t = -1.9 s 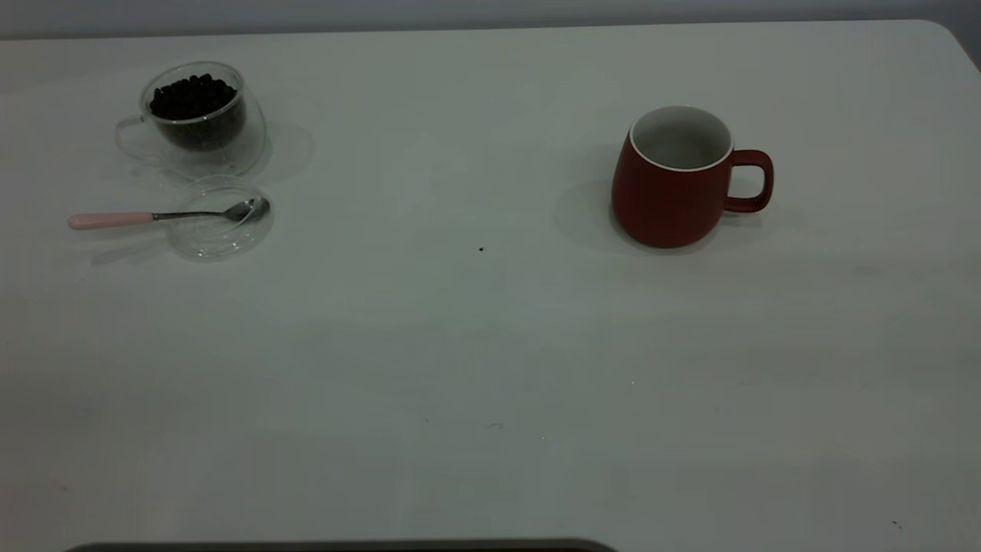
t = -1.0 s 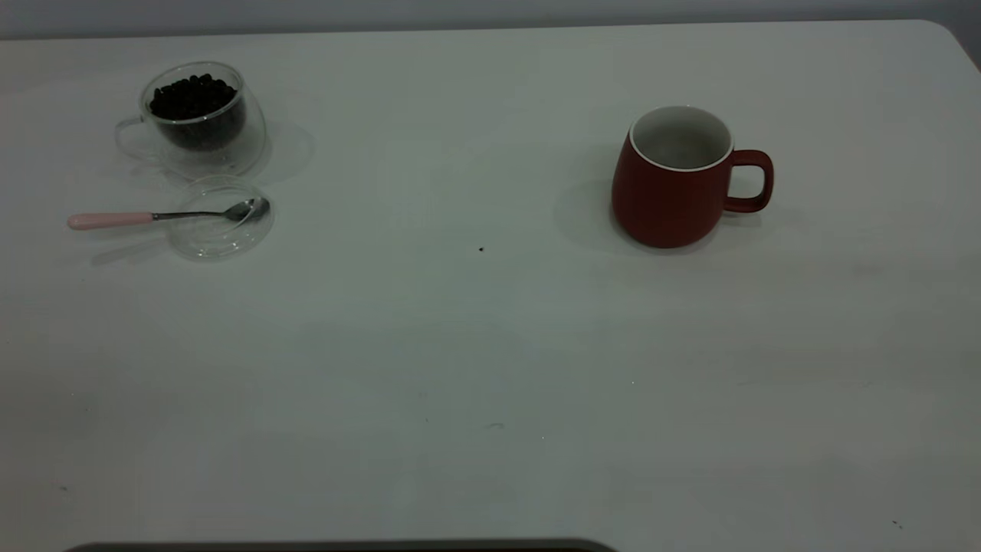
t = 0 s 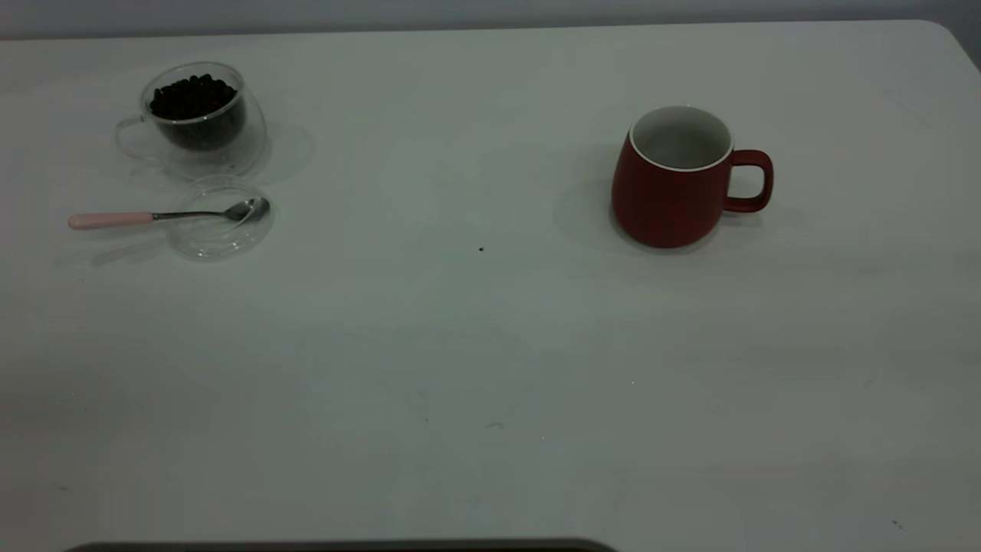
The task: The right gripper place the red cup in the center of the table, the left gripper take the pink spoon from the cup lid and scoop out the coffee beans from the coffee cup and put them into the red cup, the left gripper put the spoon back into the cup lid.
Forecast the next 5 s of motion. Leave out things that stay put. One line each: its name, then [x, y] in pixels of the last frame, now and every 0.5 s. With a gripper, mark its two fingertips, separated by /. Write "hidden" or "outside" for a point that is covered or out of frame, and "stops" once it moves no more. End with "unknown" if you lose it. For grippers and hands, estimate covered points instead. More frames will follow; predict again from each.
red cup: [684, 176] [684, 176] [684, 176] [684, 176] [684, 176] [583, 171] [489, 177] [468, 179] stops
robot's right gripper: outside outside [921, 38]/outside [804, 155]/[819, 102] [757, 196]/[768, 150] [635, 207]/[643, 160] [513, 203]/[525, 154] [522, 147]/[556, 116] [886, 318]/[945, 282] outside outside

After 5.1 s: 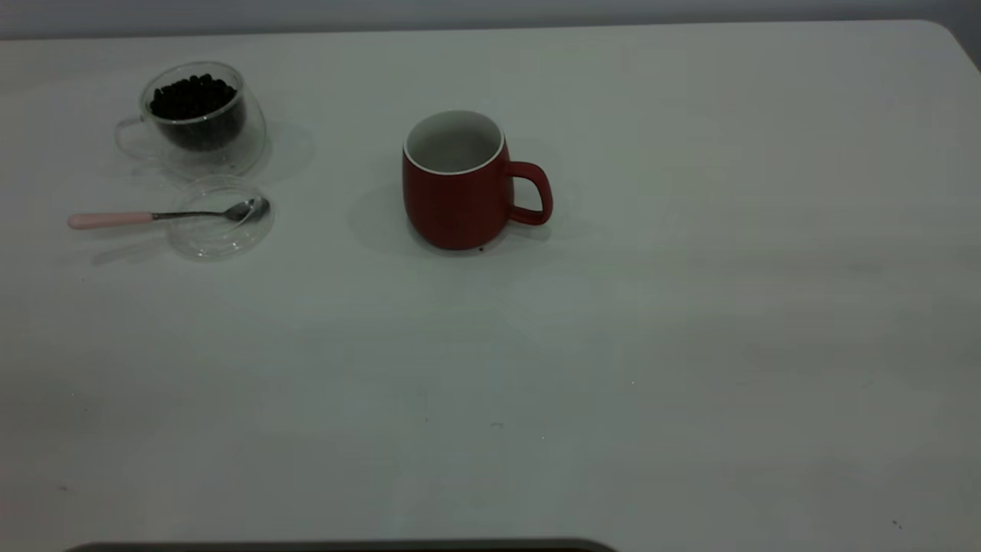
robot's left gripper: outside outside outside outside outside outside outside outside [34, 236]/[57, 205] [62, 246]/[86, 202] [99, 242]/[118, 199]

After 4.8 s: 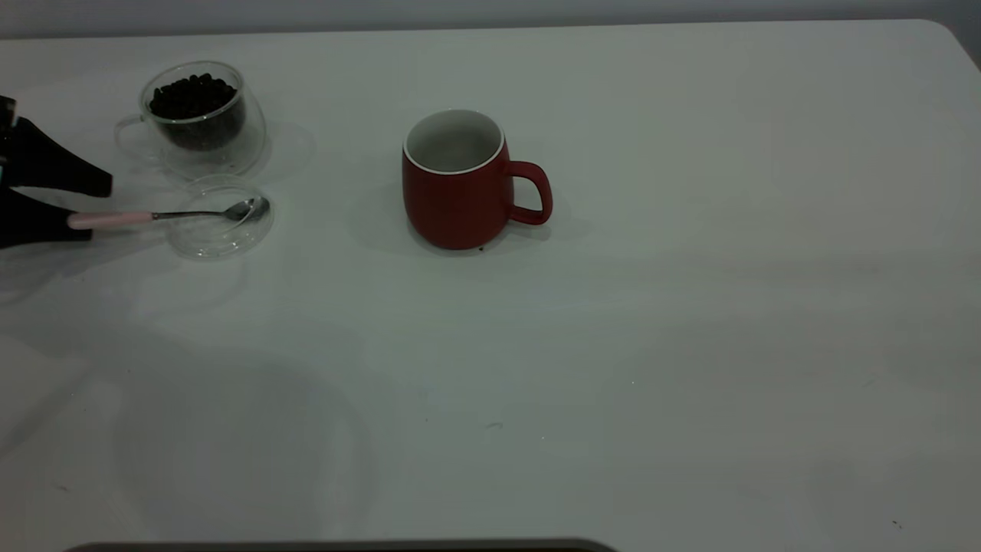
pink-handled spoon: [166, 215] [166, 215] [164, 215] [150, 213] [138, 207] [134, 193] [117, 116] [100, 43] [93, 65] [97, 90] [109, 102]
robot's left gripper: [90, 233]/[110, 191] [112, 249]/[131, 206] [117, 241]/[129, 214] [123, 227]/[127, 216] [79, 226]/[81, 215] [81, 215]/[81, 205] [59, 127]/[59, 116] [43, 57]/[42, 46] [40, 85]/[42, 77] [41, 97]/[44, 91] [61, 113]/[64, 106]

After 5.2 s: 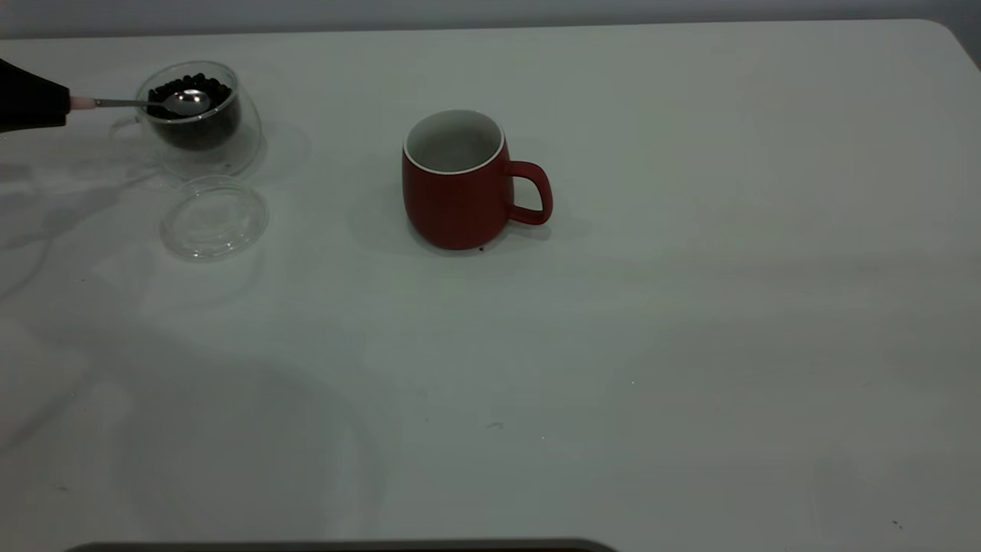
pink-handled spoon: [112, 103] [139, 105] [136, 111] [131, 108] [122, 101] [111, 91] [109, 72] [127, 63] [270, 69] [342, 81] [350, 83]
robot's left gripper: [63, 114]/[66, 106] [92, 114]/[95, 106] [92, 121]/[95, 112] [92, 119]/[95, 108] [70, 115]/[72, 103] [58, 109]/[59, 97] [51, 87]/[51, 75] [82, 79]/[81, 66] [227, 80]/[228, 68] [299, 88]/[302, 76] [324, 92]/[327, 81]

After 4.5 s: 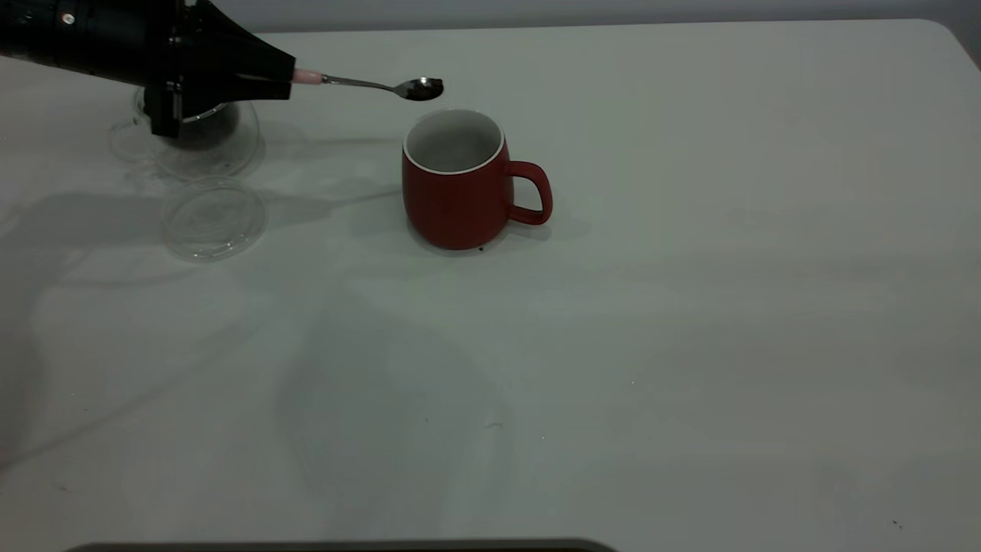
pink-handled spoon: [342, 81] [349, 83] [357, 84] [365, 86] [357, 55] hidden [125, 56] [122, 161] [135, 210] [146, 212] [146, 216]
robot's left gripper: [298, 88]/[300, 76] [324, 92]/[327, 81] [322, 104]/[323, 97] [323, 90]/[325, 87] [289, 11]/[291, 3] outside [80, 96]/[83, 85] [55, 193]/[58, 183] [89, 213]/[92, 203] [95, 220]/[97, 211] [93, 229]/[99, 202]

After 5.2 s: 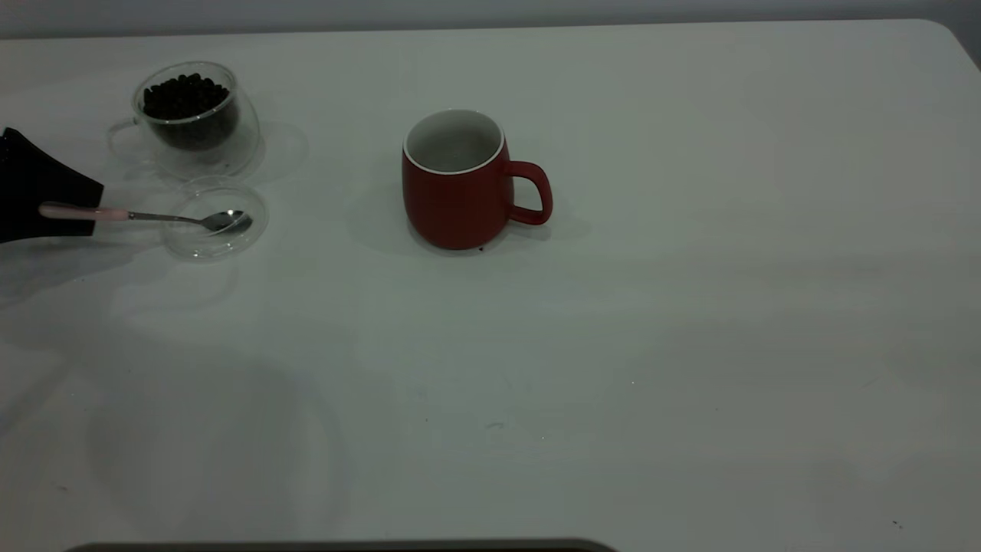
robot's left gripper: [92, 229]/[99, 201] [90, 236]/[100, 198] [30, 234]/[39, 192] outside outside outside outside outside outside stops

